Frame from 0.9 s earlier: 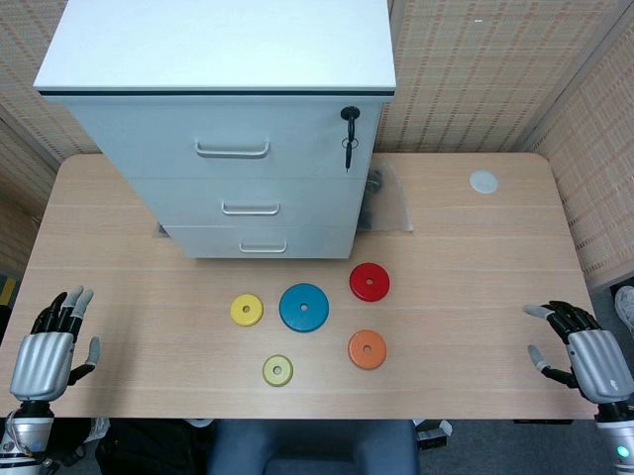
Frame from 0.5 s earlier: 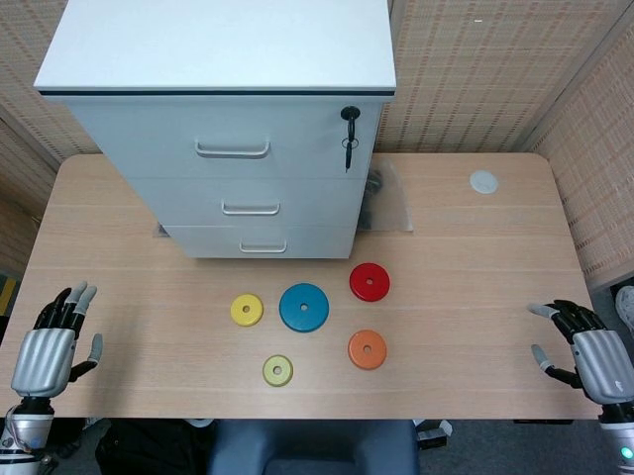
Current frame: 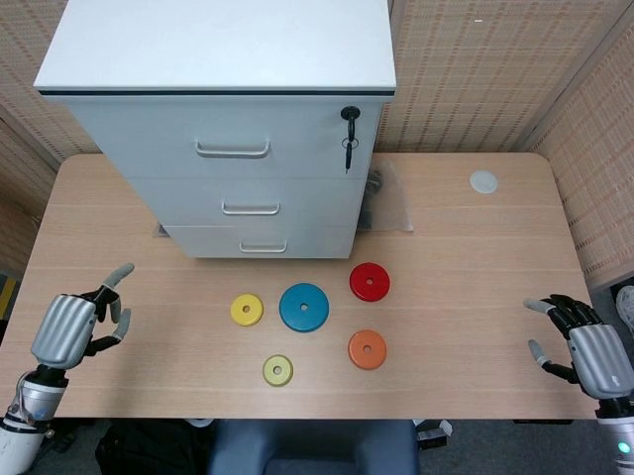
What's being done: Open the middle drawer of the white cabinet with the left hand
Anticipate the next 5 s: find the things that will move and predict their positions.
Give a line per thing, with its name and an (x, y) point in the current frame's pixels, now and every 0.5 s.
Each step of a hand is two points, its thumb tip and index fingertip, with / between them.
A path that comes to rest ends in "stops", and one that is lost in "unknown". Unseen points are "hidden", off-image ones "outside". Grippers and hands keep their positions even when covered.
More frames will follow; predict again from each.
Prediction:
white middle drawer: (249, 202) (249, 202) (249, 202) (249, 202) (248, 205) (247, 216) (246, 229) (245, 239) (244, 244) stops
left robot hand: (128, 311)/(132, 265) (196, 285)/(217, 253) (226, 262)/(246, 226) (238, 246)/(257, 207) (238, 246)/(257, 212) (236, 266)/(257, 236) (231, 292)/(256, 261) (226, 316)/(253, 284) (223, 337)/(250, 307) (203, 335)/(229, 308) (133, 328)/(131, 327)
right robot hand: (531, 341)/(524, 302) (527, 338)/(520, 301) (534, 340)/(527, 301) (539, 341)/(533, 302) (542, 343)/(536, 304) (543, 343)/(538, 304) (544, 343)/(539, 304) (544, 344)/(539, 305) (544, 344)/(539, 305) (544, 344)/(539, 305) (540, 342)/(534, 303)

